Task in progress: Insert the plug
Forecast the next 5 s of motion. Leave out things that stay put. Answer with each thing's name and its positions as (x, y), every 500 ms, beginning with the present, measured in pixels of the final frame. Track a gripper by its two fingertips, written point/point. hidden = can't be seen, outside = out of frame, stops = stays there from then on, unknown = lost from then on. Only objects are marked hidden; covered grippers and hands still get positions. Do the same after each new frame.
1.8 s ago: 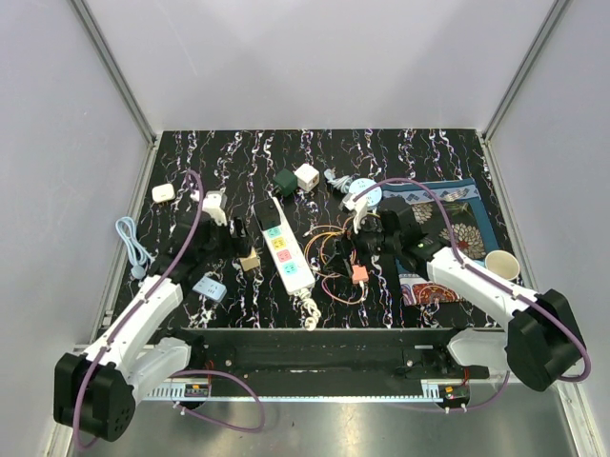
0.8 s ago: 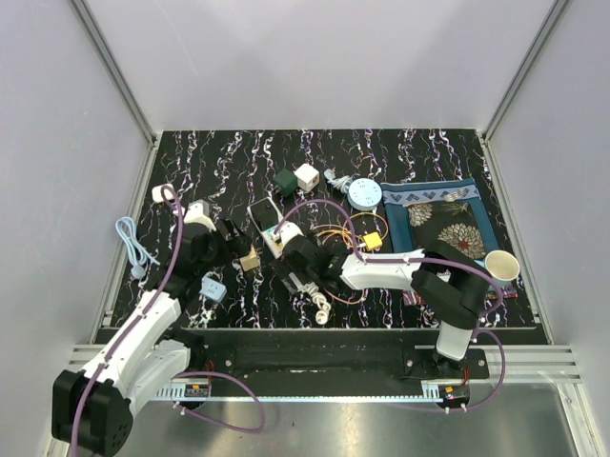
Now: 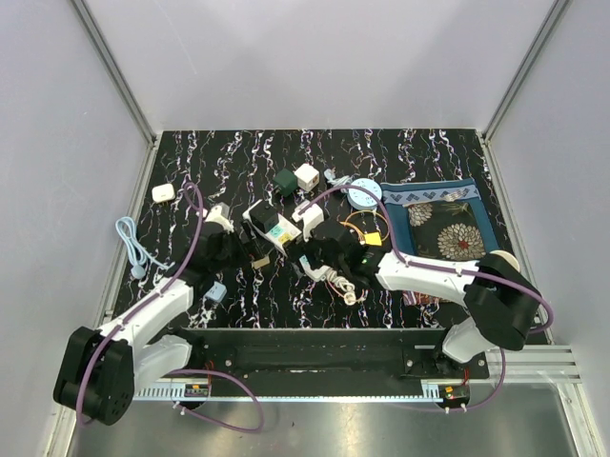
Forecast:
tan cube plug: (258, 255) (259, 254) (261, 255) hidden hidden (298, 229) (301, 230) (300, 231) (297, 233) (287, 234) (281, 234)
left gripper: (259, 258)/(248, 228) (231, 260)/(215, 233) (215, 266)/(197, 242) (213, 271)/(197, 247) (234, 271)/(231, 249) (260, 270)/(276, 251) (282, 265)/(302, 248) (289, 258)/(304, 241) (289, 253)/(300, 233) (285, 245)/(291, 226) (283, 239)/(289, 223)
right gripper: (299, 275)/(287, 248) (270, 272)/(260, 245) (256, 270)/(246, 243) (259, 269)/(248, 243) (278, 251)/(276, 231) (299, 230)/(309, 216) (301, 234)/(312, 219) (308, 229)/(321, 219) (319, 218)/(335, 220) (334, 213)/(352, 226) (345, 221)/(361, 236)

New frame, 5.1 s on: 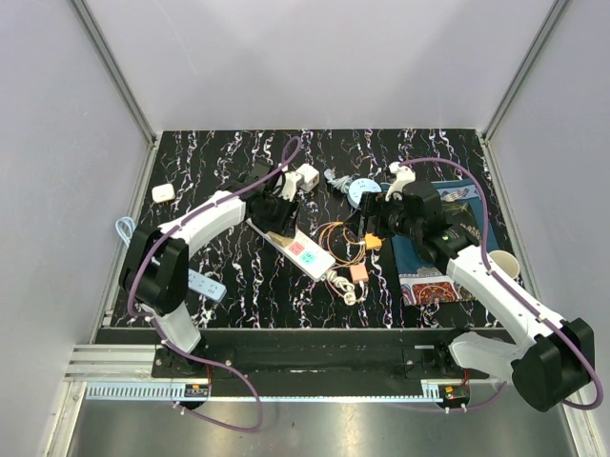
left gripper: (284, 238)/(291, 224) (284, 241)/(291, 226) (286, 239)/(293, 225) (287, 240)/(293, 225) (288, 241)/(295, 227) (289, 243)/(296, 228) (290, 244)/(297, 229) (288, 241)/(295, 227) (288, 242)/(295, 227) (287, 243)/(295, 227) (276, 241)/(281, 215)
right gripper: (345, 223)/(361, 238) (345, 223)/(361, 238) (345, 223)/(361, 238) (345, 223)/(361, 238) (344, 224)/(360, 239) (343, 225)/(360, 239) (343, 225)/(360, 240) (345, 229)/(361, 244) (341, 234)/(357, 248) (335, 225)/(351, 233) (328, 203)/(333, 194)

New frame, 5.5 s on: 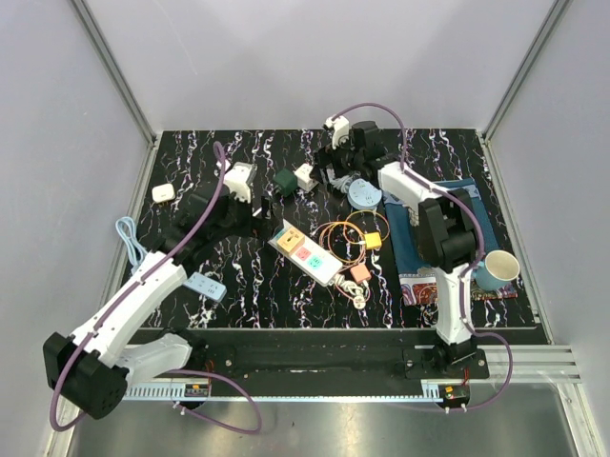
white cube plug: (306, 177) (308, 178) (310, 184) (318, 186) (322, 205) (325, 204) (323, 211) (320, 219) (320, 217) (319, 216) (320, 232)
left gripper: (264, 239)/(266, 203) (258, 244)/(257, 206) (247, 250)/(244, 213) (256, 250)/(248, 215) (286, 249)/(298, 227) (307, 250)/(317, 231) (302, 255)/(317, 235) (297, 260)/(317, 240) (298, 257)/(319, 237) (300, 252)/(321, 234) (310, 250)/(322, 229)
right gripper: (321, 181)/(315, 154) (310, 189)/(302, 166) (313, 196)/(307, 172) (315, 194)/(322, 176) (317, 206)/(332, 194) (319, 204)/(334, 194) (318, 214)/(333, 202) (317, 223)/(332, 209) (317, 223)/(331, 208) (317, 221)/(331, 207) (324, 206)/(346, 217)

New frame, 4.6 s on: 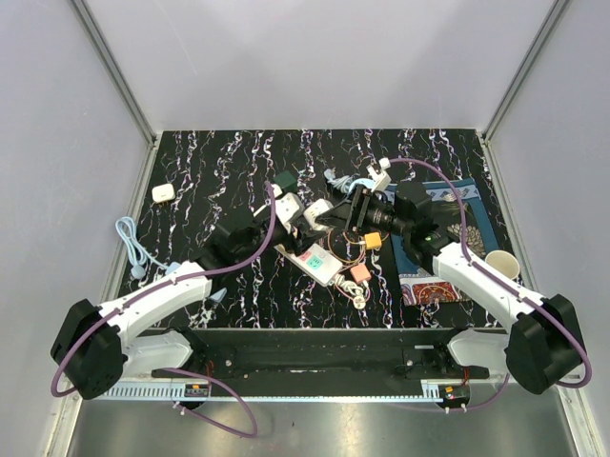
white cube plug: (319, 215) (321, 234) (325, 242) (328, 239) (332, 225) (342, 220) (352, 216) (354, 214) (351, 213) (341, 215) (323, 218)
left gripper: (300, 251)/(321, 233) (311, 251)/(322, 229) (316, 256)/(324, 233) (316, 257)/(324, 236) (294, 263)/(315, 245) (321, 251)/(320, 226) (347, 238)/(326, 209) (358, 232)/(337, 203) (357, 229)/(338, 206) (344, 232)/(330, 211) (321, 235)/(322, 212)
right gripper: (316, 221)/(331, 207) (323, 210)/(346, 220) (319, 228)/(341, 233) (320, 230)/(341, 236) (324, 218)/(343, 226) (339, 210)/(355, 223) (352, 204)/(365, 220) (354, 202)/(367, 219) (352, 201)/(365, 219) (357, 199)/(375, 223) (370, 202)/(385, 224)

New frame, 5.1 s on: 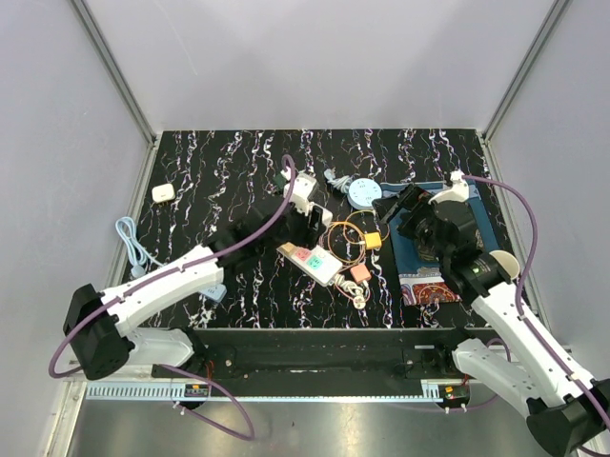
white cube plug: (319, 218) (315, 240) (310, 251) stops
left gripper: (315, 235)/(320, 211) (315, 250)/(320, 231) (317, 261)/(310, 243) stops
right gripper: (374, 203)/(386, 224) (392, 212)/(391, 238) (394, 216)/(391, 242) (395, 219)/(392, 245) stops

